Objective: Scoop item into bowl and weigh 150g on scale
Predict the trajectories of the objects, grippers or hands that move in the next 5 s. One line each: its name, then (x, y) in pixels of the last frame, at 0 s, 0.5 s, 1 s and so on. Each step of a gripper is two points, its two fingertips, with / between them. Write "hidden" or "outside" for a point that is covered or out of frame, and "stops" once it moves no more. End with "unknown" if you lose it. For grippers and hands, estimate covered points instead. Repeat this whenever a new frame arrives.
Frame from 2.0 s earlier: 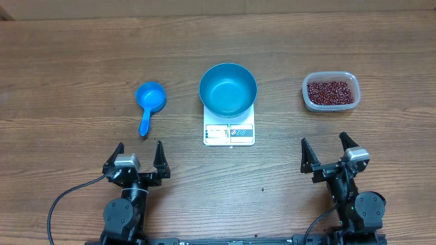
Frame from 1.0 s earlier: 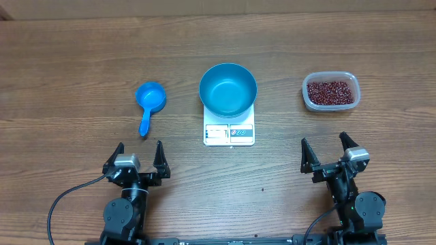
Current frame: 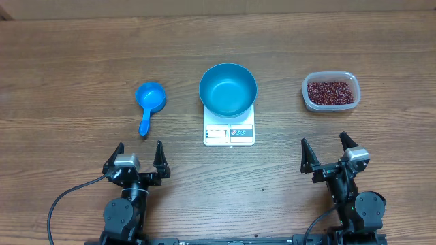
robot's left gripper: (124, 144)/(159, 142) (124, 144)/(159, 142) (124, 144)/(159, 142) (124, 144)/(159, 142) (124, 144)/(159, 142) (124, 144)/(159, 142) (124, 144)/(159, 142) (124, 144)/(159, 142) (125, 143)/(161, 144) (101, 150)/(147, 150) (148, 91)/(166, 93)

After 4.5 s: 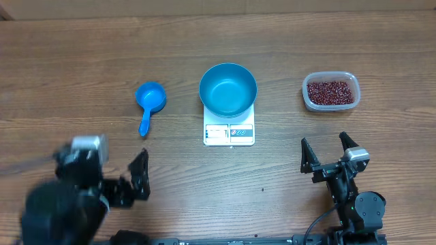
blue measuring scoop: (150, 103) (150, 103) (150, 103) (150, 103) (150, 103) (150, 103) (150, 103) (150, 103) (151, 103) (144, 68) (150, 47)
robot's left gripper: (101, 150)/(147, 150) (148, 91)/(166, 93) (128, 99)/(147, 99) (134, 114)/(162, 114) (144, 118)/(162, 120) (146, 120)/(161, 119) (147, 116)/(158, 115) (148, 113)/(157, 112) (150, 113)/(155, 112) (146, 88)/(150, 87) (158, 55)/(160, 52)

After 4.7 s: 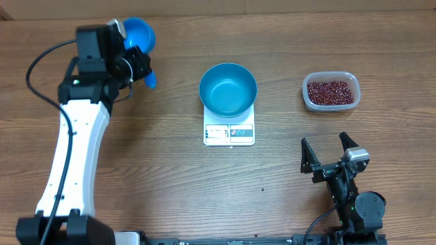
blue measuring scoop: (140, 44) (157, 49) (175, 53) (203, 39) (243, 42) (237, 48) (236, 48) (238, 50) (265, 56) (344, 65) (341, 78)
robot's left gripper: (144, 61)/(148, 59) (167, 56)/(169, 53) (178, 67)/(179, 63) (207, 52)/(208, 48) (246, 54)/(246, 50) (242, 59)/(242, 55) (243, 60)/(244, 55) (245, 62)/(246, 56) (229, 65)/(253, 44) (224, 60)/(255, 58) (219, 70)/(251, 73)
robot's right gripper: (305, 140)/(340, 134) (305, 140)/(340, 134) (305, 139)/(339, 134) (323, 124)/(359, 120) (306, 71)/(326, 72) (256, 75)/(282, 74) (246, 69)/(262, 70) (250, 66)/(250, 66) (276, 67)/(276, 67) (359, 74)/(359, 74) (347, 85)/(347, 85)

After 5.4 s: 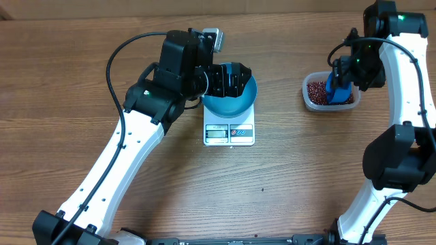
blue measuring scoop: (339, 88) (339, 88) (339, 87) (338, 87) (338, 87) (338, 87) (338, 87) (338, 87) (345, 78) stops
robot's left gripper: (218, 70)/(250, 73) (218, 70)/(250, 73) (211, 74)/(244, 76) (210, 74)/(243, 76) (210, 74)/(243, 76) (210, 74)/(243, 76) (210, 74)/(243, 76) (210, 74)/(243, 76) (208, 83)/(234, 88) (227, 119)/(227, 119) (240, 132)/(241, 132)
robot's right gripper: (333, 86)/(358, 87) (349, 70)/(381, 76) (335, 91)/(358, 96) (323, 82)/(357, 87) (335, 85)/(345, 86) (337, 86)/(341, 86) (338, 85)/(340, 85) (338, 82)/(339, 82) (346, 72)/(346, 72) (345, 75)/(345, 75) (345, 76)/(345, 76)

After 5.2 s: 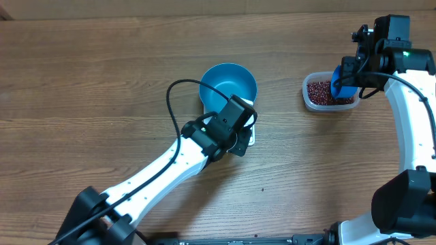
robot's left gripper: (238, 134)/(238, 134) (240, 131)/(240, 131) (239, 124)/(239, 124) (239, 128)/(239, 128) (235, 131)/(236, 131) (234, 130)/(234, 130) (233, 130)/(233, 130) (233, 130)/(233, 130) (233, 130)/(233, 130) (238, 115)/(238, 115) (228, 135)/(228, 135)

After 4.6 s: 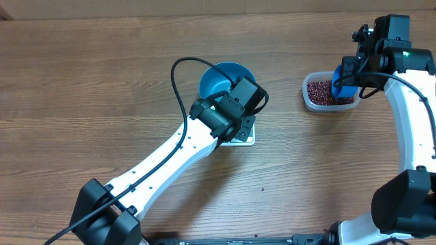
blue measuring scoop: (345, 80) (345, 82) (345, 85) (346, 86) (355, 80) (354, 80) (341, 85) (336, 88) stops
robot's left gripper: (234, 121)/(235, 121) (226, 135)/(226, 135) (212, 127)/(232, 129) (205, 127)/(239, 132) stops
robot's right gripper: (346, 75)/(346, 75) (346, 77)/(346, 77) (346, 78)/(346, 78) (345, 81)/(345, 81) (360, 61)/(360, 61) (348, 73)/(348, 73) (336, 77)/(336, 77) (332, 82)/(332, 82) (321, 89)/(321, 89) (325, 87)/(325, 87) (333, 85)/(333, 85)

